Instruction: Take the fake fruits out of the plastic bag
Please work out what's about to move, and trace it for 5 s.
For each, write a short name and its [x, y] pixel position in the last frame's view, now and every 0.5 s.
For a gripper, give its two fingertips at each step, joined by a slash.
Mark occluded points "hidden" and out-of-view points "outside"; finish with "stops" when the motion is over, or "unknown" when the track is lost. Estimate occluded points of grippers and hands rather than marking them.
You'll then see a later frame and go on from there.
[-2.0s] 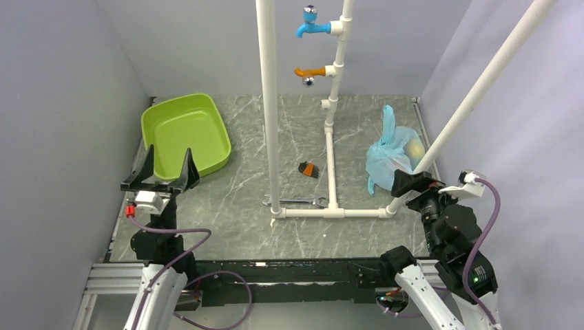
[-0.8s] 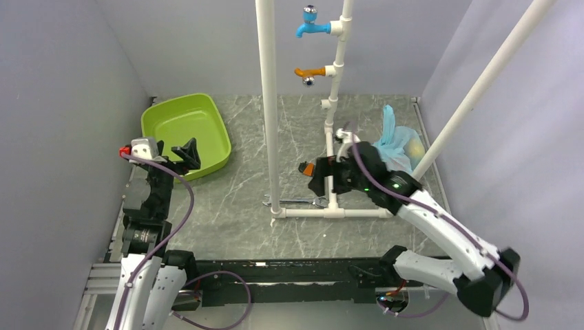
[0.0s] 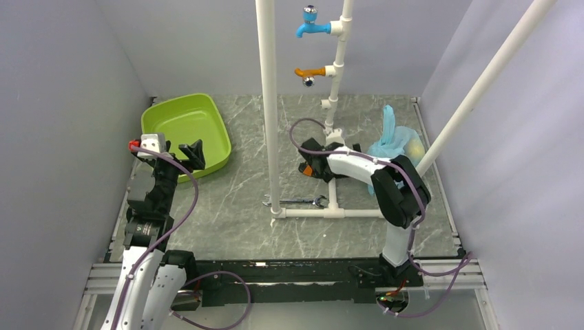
light blue plastic bag: [393, 153] [395, 153] [397, 152] [400, 150] [372, 158] [339, 162] [310, 152] [281, 142] [279, 164] stops
robot's left gripper: [170, 141]/[200, 140] [172, 141]/[201, 140] [172, 141]/[201, 140] [173, 141]/[203, 140] [174, 141]/[204, 141] [182, 139]/[211, 140] [196, 141]/[222, 143] [187, 140]/[215, 141] [191, 141]/[218, 143] [224, 125]/[244, 126] [228, 135]/[247, 138]
robot's right gripper: [345, 171]/[367, 168] [366, 184]/[378, 188] [368, 187]/[376, 190] [359, 177]/[360, 177] [339, 157]/[340, 157] [324, 155]/[324, 155] [300, 116]/[300, 115] [264, 104]/[264, 104] [264, 185]/[265, 184] [260, 175]/[271, 170] [291, 158]/[312, 153]

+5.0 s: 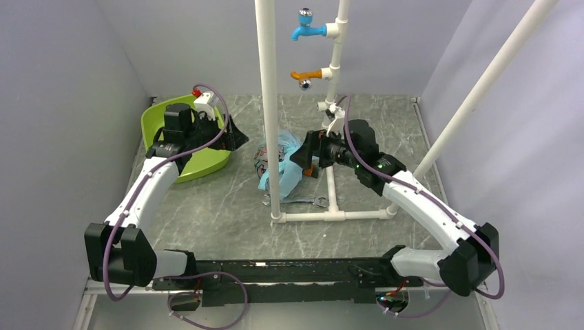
light blue plastic bag: [280, 165] [279, 165] [276, 164] [272, 171] [269, 174] [275, 173] [277, 172] [277, 172] [273, 176] stops
robot's left gripper: [228, 135]/[247, 138] [231, 138]/[250, 142] [234, 142]/[252, 145] [237, 143]/[256, 146] [254, 148]/[270, 152] [257, 149]/[257, 149] [253, 140]/[264, 143] [249, 138]/[265, 142] [245, 138]/[264, 144] [258, 146]/[267, 149] [263, 149]/[263, 149]
robot's right gripper: [290, 158]/[310, 153] [288, 161]/[309, 160] [281, 160]/[284, 158] [272, 164]/[272, 164] [271, 170]/[271, 169] [284, 175]/[285, 174] [285, 178]/[303, 170] [280, 161]/[301, 162] [269, 157]/[269, 156] [265, 159]/[266, 158] [271, 163]/[285, 152]

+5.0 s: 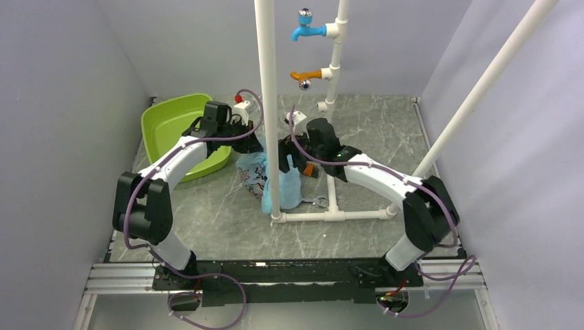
robot's left gripper: [263, 149]/[263, 149] [263, 148]/[263, 148] [253, 144]/[253, 144] [246, 142]/[246, 142] stops
robot's right gripper: [272, 163]/[286, 152] [272, 170]/[284, 162] [294, 176]/[296, 176] [306, 195]/[309, 194] [283, 171]/[299, 162] [267, 174]/[278, 166] [283, 179]/[290, 175] [310, 190]/[313, 189] [299, 184]/[318, 175] [272, 176]/[291, 164] [294, 167]/[300, 164]

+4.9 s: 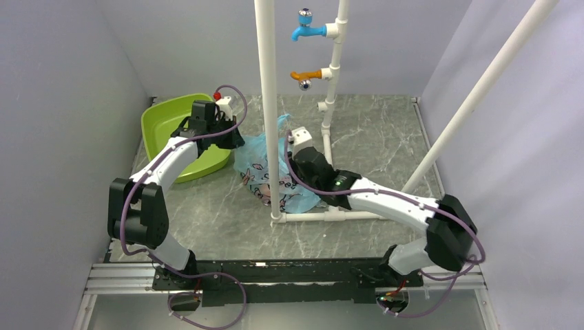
robot's left gripper: [244, 143]/[244, 143] [244, 142]/[244, 143] [227, 124]/[249, 135] [264, 126]/[284, 142] [258, 120]/[258, 120] [251, 122]/[251, 122] [257, 122]/[257, 122] [260, 124]/[260, 124] [261, 122]/[261, 122] [266, 124]/[266, 124] [270, 129]/[270, 129]
robot's right gripper: [290, 167]/[297, 163] [315, 179]/[315, 179] [311, 180]/[312, 180] [308, 174]/[309, 174] [314, 186]/[315, 186] [314, 196]/[314, 196] [313, 187]/[338, 178] [294, 162]/[315, 151] [308, 193]/[323, 186] [310, 216]/[321, 211] [296, 174]/[317, 164]

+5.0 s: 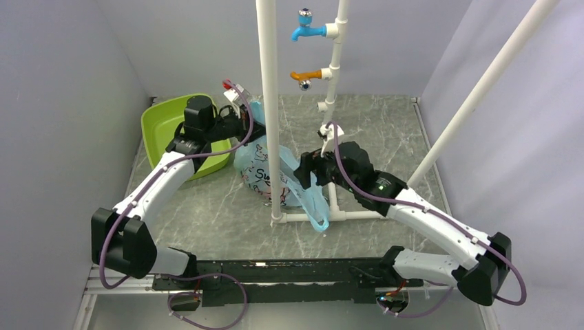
light blue plastic bag: [275, 170] [275, 170] [275, 165] [275, 162] [280, 159] [277, 155] [270, 142] [261, 132] [265, 134] [268, 138] [268, 139]
robot's left gripper: [270, 129]/[270, 129] [269, 129]/[270, 130] [251, 117]/[270, 132] [234, 111]/[252, 119] [245, 118]/[245, 118] [234, 113]/[234, 113] [221, 107]/[221, 107] [219, 107]/[219, 107] [226, 108]/[226, 108] [238, 112]/[238, 112] [237, 113]/[237, 113]
robot's right gripper: [295, 172]/[316, 162] [284, 165]/[293, 159] [291, 138]/[291, 138] [296, 136]/[297, 136] [298, 119]/[298, 119] [291, 127]/[292, 126] [283, 98]/[284, 98] [282, 97]/[282, 97] [277, 109]/[301, 100] [254, 110]/[274, 100] [260, 155]/[269, 149]

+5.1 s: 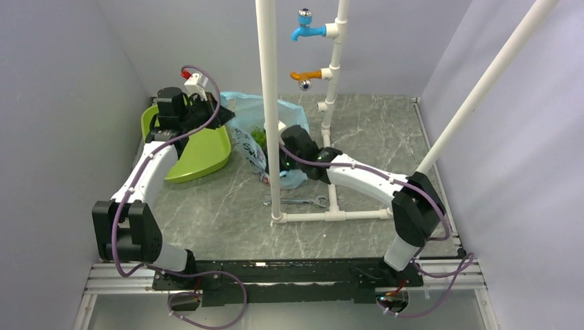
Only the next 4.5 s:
light blue plastic bag: [268, 139] [266, 147] [267, 145] [266, 142] [268, 144] stops
robot's left gripper: [234, 114]/[234, 114] [220, 113]/[220, 113] [210, 120]/[224, 119] [191, 130]/[215, 130] [251, 132]/[261, 132] [251, 116]/[259, 117] [245, 124]/[260, 126] [238, 111]/[258, 115] [245, 129]/[262, 132] [250, 133]/[263, 135]
robot's right gripper: [266, 170]/[271, 166] [278, 193]/[280, 191] [277, 190]/[280, 188] [272, 181]/[283, 174] [273, 180]/[283, 174] [277, 188]/[283, 185] [273, 197]/[283, 193] [270, 184]/[289, 176] [268, 176]/[289, 169] [259, 142]/[279, 135]

